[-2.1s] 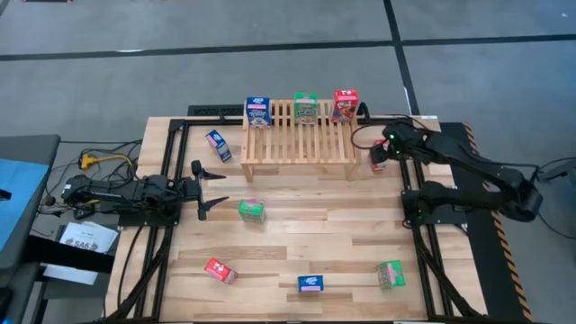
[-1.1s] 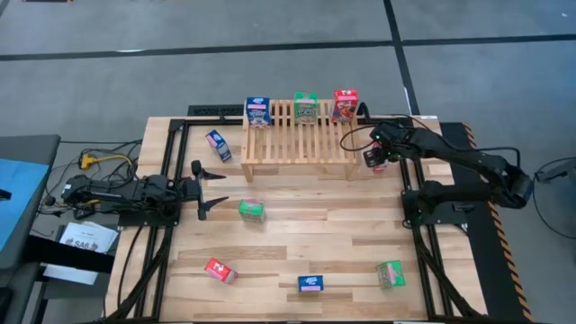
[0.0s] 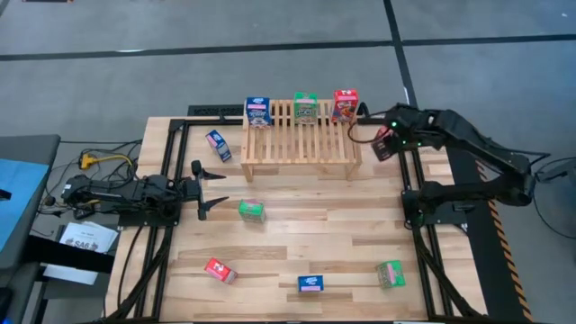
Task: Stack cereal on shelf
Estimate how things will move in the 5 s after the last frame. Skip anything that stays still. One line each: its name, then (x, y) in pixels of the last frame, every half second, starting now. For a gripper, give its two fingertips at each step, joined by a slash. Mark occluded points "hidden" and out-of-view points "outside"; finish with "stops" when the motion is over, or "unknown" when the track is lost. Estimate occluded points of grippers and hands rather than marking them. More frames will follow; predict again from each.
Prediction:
red cereal box: (383, 141) (373, 131) (364, 124) (357, 125) (350, 126) stops
robot's right gripper: (384, 144)/(393, 140) (384, 128)/(391, 119) (367, 131)/(369, 120) (356, 133)/(355, 123) (352, 131)/(351, 121) (350, 131)/(348, 116) (349, 128)/(347, 112) (348, 122)/(347, 106) (340, 135)/(339, 118) (316, 173)/(316, 155) (280, 197)/(281, 180)

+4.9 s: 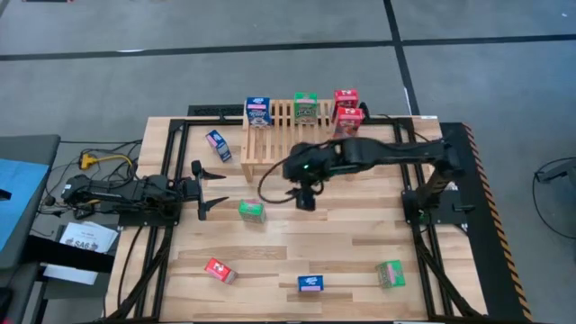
green cereal box: (252, 212) (252, 212) (252, 212) (252, 212) (252, 212) (252, 212) (252, 212) (251, 212) (251, 212) (252, 211) (269, 193)
robot's right gripper: (286, 194)/(287, 177) (263, 207)/(264, 191) (259, 212)/(260, 196) (258, 215)/(260, 193) (254, 218)/(256, 197) (254, 216)/(256, 195) (255, 217)/(257, 196) (255, 220)/(257, 201) (255, 217)/(256, 204) (257, 215)/(258, 203) (274, 203)/(274, 191)

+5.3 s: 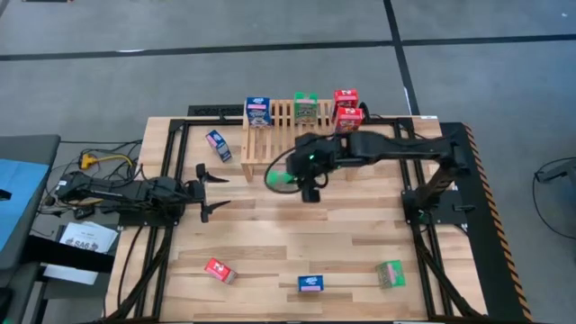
green cereal box: (280, 182) (300, 148) (306, 128) stops
robot's right gripper: (289, 184)/(288, 172) (307, 149)/(306, 137) (314, 129)/(312, 118) (313, 127)/(312, 116) (313, 129)/(311, 115) (311, 128)/(310, 113) (314, 124)/(313, 108) (315, 137)/(314, 122) (320, 178)/(319, 161) (311, 185)/(310, 167) (319, 211)/(318, 193)

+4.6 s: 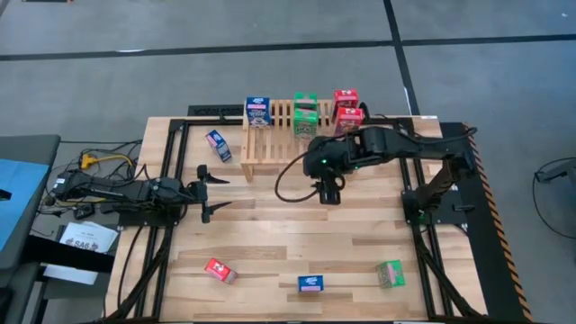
blue cereal box: (311, 283) (311, 283) (311, 283) (311, 283) (311, 283) (311, 283) (311, 283) (311, 283) (309, 280) (302, 270) (288, 246)
robot's right gripper: (312, 188)/(311, 170) (318, 218)/(318, 200) (314, 253)/(314, 234) (313, 279)/(311, 258) (315, 290)/(314, 263) (311, 292)/(311, 266) (312, 295)/(312, 270) (312, 291)/(313, 272) (310, 286)/(311, 272) (303, 276)/(304, 262) (290, 250)/(291, 237)

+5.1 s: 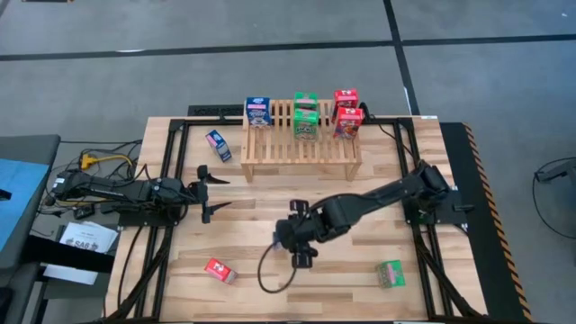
blue cereal box: (285, 240) (278, 231) (273, 225) (270, 208) (268, 195) (265, 191) (261, 189) (260, 187) (259, 186) (259, 186) (255, 176)
robot's left gripper: (230, 184)/(232, 202) (230, 184)/(232, 202) (231, 185)/(232, 203) (231, 182)/(233, 200) (221, 166)/(223, 185) (226, 163)/(228, 185) (246, 173)/(248, 194) (251, 176)/(253, 195) (252, 181)/(252, 191) (252, 182)/(252, 191) (248, 176)/(249, 185)
robot's right gripper: (287, 245)/(287, 232) (282, 236)/(281, 223) (277, 228)/(275, 215) (272, 210)/(271, 198) (269, 196)/(270, 184) (267, 195)/(267, 182) (264, 192)/(263, 179) (262, 192)/(262, 179) (262, 191)/(262, 178) (263, 195)/(262, 179) (273, 188)/(270, 169)

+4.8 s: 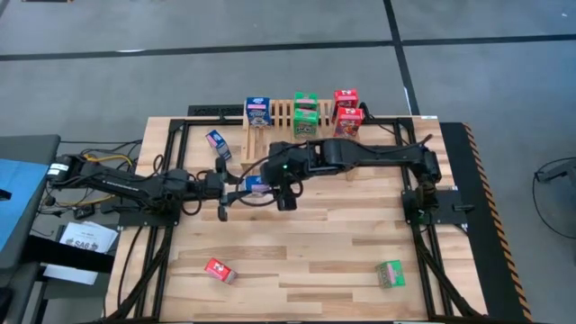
blue cereal box: (258, 185) (250, 162) (253, 147) (257, 135) (263, 130) stops
robot's left gripper: (251, 181)/(252, 190) (244, 158)/(246, 167) (239, 137)/(241, 145) (253, 131)/(254, 138) (255, 127)/(257, 134) stops
robot's right gripper: (265, 194)/(263, 176) (286, 177)/(282, 157) (305, 166)/(301, 145) (323, 165)/(319, 143) (344, 159)/(338, 139) (354, 176)/(349, 156) (362, 192)/(357, 174) (362, 200)/(358, 184) stops

